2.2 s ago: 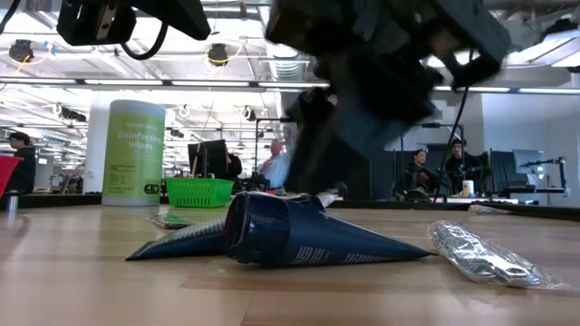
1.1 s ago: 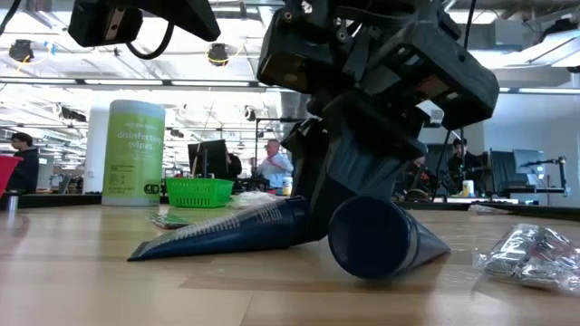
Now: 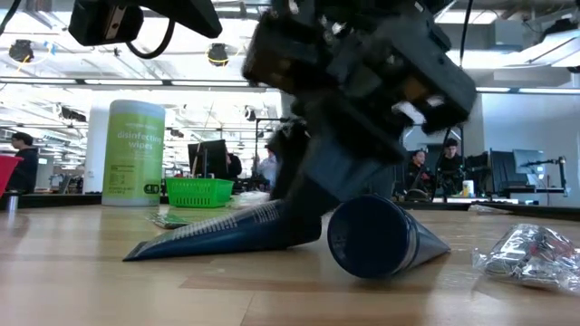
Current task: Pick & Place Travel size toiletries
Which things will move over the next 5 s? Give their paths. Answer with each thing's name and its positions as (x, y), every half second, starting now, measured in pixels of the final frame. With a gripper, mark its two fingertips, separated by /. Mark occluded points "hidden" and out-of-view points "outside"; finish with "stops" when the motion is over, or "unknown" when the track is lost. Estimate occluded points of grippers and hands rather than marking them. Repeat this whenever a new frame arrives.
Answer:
dark blue toiletry tube: (232, 231) (245, 225) (248, 168) (285, 41) hidden hidden hidden hidden hidden hidden hidden
robot's left gripper: (216, 33)/(216, 33) (217, 33)/(217, 33) outside outside outside outside outside outside outside stops
robot's right gripper: (285, 234)/(268, 234) (299, 231)/(289, 232) (286, 169)/(284, 177) (301, 40)/(302, 55) outside outside outside outside outside outside outside

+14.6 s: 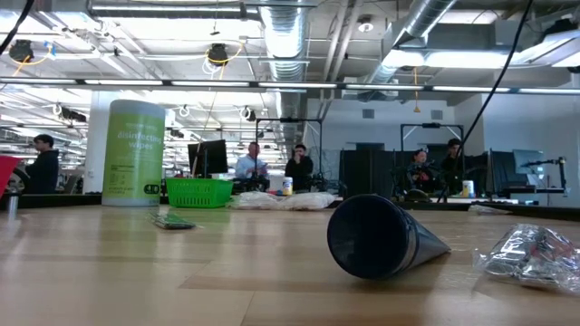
robot's right gripper: outside outside outside outside outside outside outside outside outside outside (545, 101)/(531, 107)

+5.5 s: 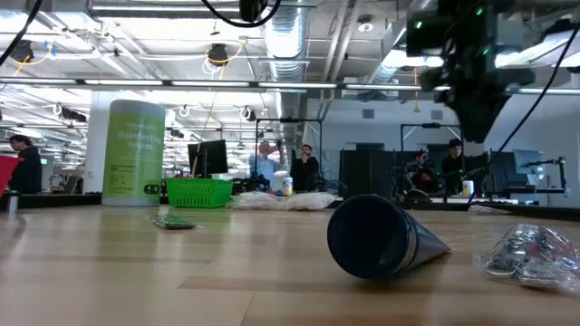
small clear toiletry packet: (488, 209) (488, 209) (488, 209) (488, 209) (488, 209) (486, 209) (474, 209) (453, 209) (456, 211) (441, 214) (441, 214)
robot's right gripper: (477, 143)/(470, 143) (477, 177)/(480, 175) (475, 183)/(476, 183) (473, 174)/(473, 174) (501, 196)/(502, 196) (492, 205)/(493, 205) (477, 218)/(478, 219) (459, 219)/(459, 220) (453, 222)/(454, 222) (453, 182)/(453, 182) (442, 198)/(463, 205)

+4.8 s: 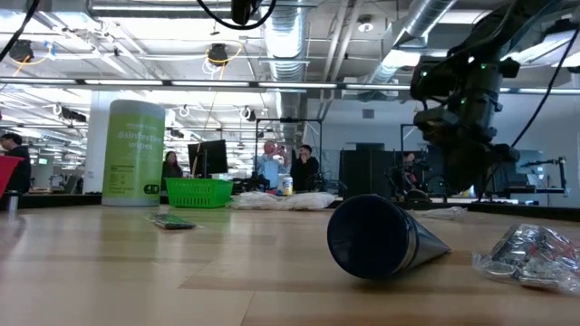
small clear toiletry packet: (441, 214) (441, 214) (438, 214) (436, 213) (433, 213) (432, 213) (429, 209) (412, 188) (363, 108) (364, 4) hidden
robot's right gripper: (448, 187)/(460, 192) (424, 200)/(448, 210) (417, 215)/(439, 221) (449, 221)/(458, 221) (435, 212)/(438, 212) (431, 211)/(435, 212) (443, 230)/(443, 229) (431, 209)/(430, 210) (369, 117)/(370, 120) (361, 7)/(362, 13) outside

